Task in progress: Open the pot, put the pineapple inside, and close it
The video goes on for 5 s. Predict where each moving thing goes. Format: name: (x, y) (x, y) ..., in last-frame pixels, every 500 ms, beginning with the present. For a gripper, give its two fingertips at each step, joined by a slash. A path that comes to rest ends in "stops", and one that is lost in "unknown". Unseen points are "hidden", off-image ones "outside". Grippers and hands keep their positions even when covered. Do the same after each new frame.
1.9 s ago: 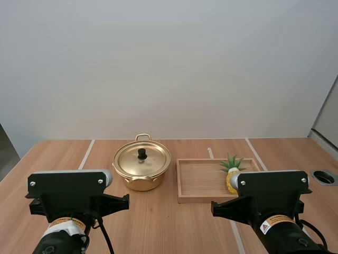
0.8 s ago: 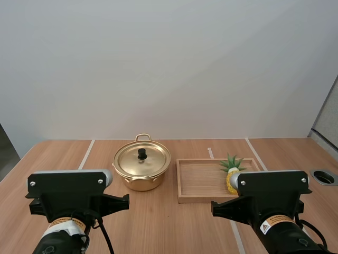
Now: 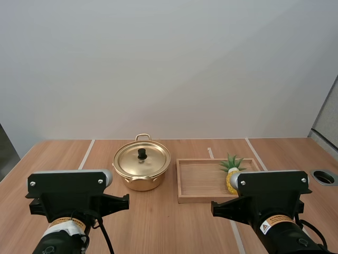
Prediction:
robot's left gripper: (93, 180)/(93, 180) (93, 180)/(93, 180) (93, 180)/(93, 180) (91, 155)/(91, 155) (80, 125)/(80, 125) (64, 84)/(64, 84) (44, 56)/(44, 56) (46, 29)/(46, 29) outside (106, 28)/(106, 28) (104, 37)/(112, 38)
robot's right gripper: (241, 189)/(241, 189) (241, 189)/(241, 189) (241, 189)/(241, 189) (243, 174)/(243, 174) (250, 143)/(250, 143) (268, 95)/(268, 95) (271, 86)/(271, 86) (264, 64)/(264, 64) (268, 22)/(268, 22) (269, 39)/(269, 39) (270, 45)/(270, 45)

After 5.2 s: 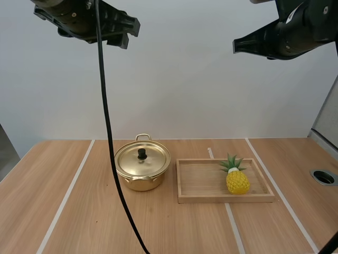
gold pot lid with black knob: (142, 158) (142, 158) (142, 158) (142, 158) (142, 158) (142, 158) (142, 158) (142, 158) (142, 158) (142, 158) (139, 111)
robot's left gripper: (93, 36)/(125, 42) (96, 40)/(129, 47) (115, 79)/(141, 84) (125, 120)/(147, 124) (129, 137)/(150, 141) (131, 147)/(150, 150) (134, 150)/(152, 153) (135, 153)/(153, 156) (136, 154)/(151, 157) (139, 156)/(147, 158) (136, 108)/(144, 110)
robot's right gripper: (270, 48)/(270, 48) (270, 54)/(270, 54) (270, 58)/(270, 58) (270, 59)/(270, 59) (270, 62)/(270, 62) (270, 66)/(270, 66) (266, 67)/(266, 67) stops

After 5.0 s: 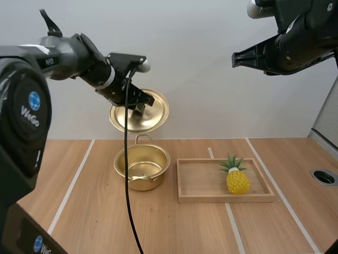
robot's left gripper: (136, 108)/(144, 110) (118, 36)/(130, 40) outside outside stops
robot's right gripper: (267, 69)/(267, 69) (264, 71)/(264, 71) (262, 74)/(262, 74) (261, 75)/(261, 75) (252, 91)/(252, 91) (251, 102)/(251, 102) (235, 123)/(264, 118) (231, 152)/(258, 146) (225, 169)/(250, 164) (222, 176)/(246, 171) (223, 180)/(246, 175)

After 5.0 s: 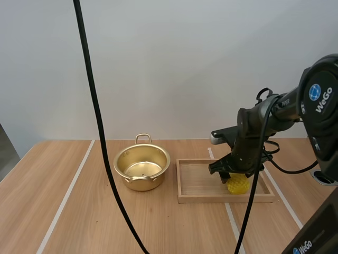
toy pineapple: (236, 176) (237, 152) (237, 128) (235, 105) (224, 85) (204, 79) (173, 96) (147, 116) (143, 142) (142, 160) (143, 162)
robot's right gripper: (223, 180)/(246, 175) (225, 183)/(246, 178) (225, 172)/(246, 167) (226, 103)/(251, 101) (224, 77)/(252, 75) (180, 81)/(206, 75) (141, 103)/(165, 93) (134, 122)/(155, 114) (132, 151)/(150, 143) (134, 170)/(151, 160) (135, 174)/(152, 165)

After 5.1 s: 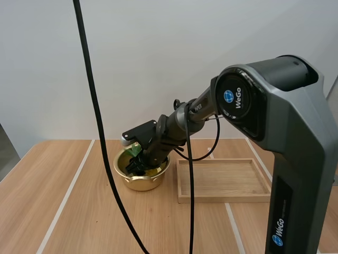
robot's left gripper: outside outside outside outside outside outside outside outside outside outside (125, 31)/(137, 35)
robot's right gripper: (136, 174)/(153, 165) (139, 172)/(155, 164) (138, 172)/(156, 163) (131, 151)/(150, 143) (126, 125)/(147, 117) (138, 86)/(163, 77) (196, 48)/(228, 39) (232, 26)/(271, 21) (264, 32)/(264, 32) (271, 26)/(271, 26) (271, 26)/(271, 26)

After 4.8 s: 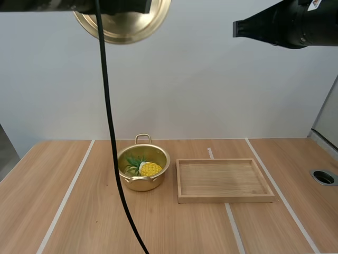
gold pot lid with black knob: (121, 2) (133, 78) (137, 128) (138, 143) (138, 152) (140, 156) (141, 158) stops
robot's left gripper: outside (130, 70)/(140, 73) (132, 125)/(141, 128) (135, 140)/(143, 143) (136, 147)/(143, 151) (138, 153)/(145, 155) (139, 154)/(146, 156) (134, 151)/(152, 158) (135, 122)/(155, 126) (109, 51)/(138, 59) outside

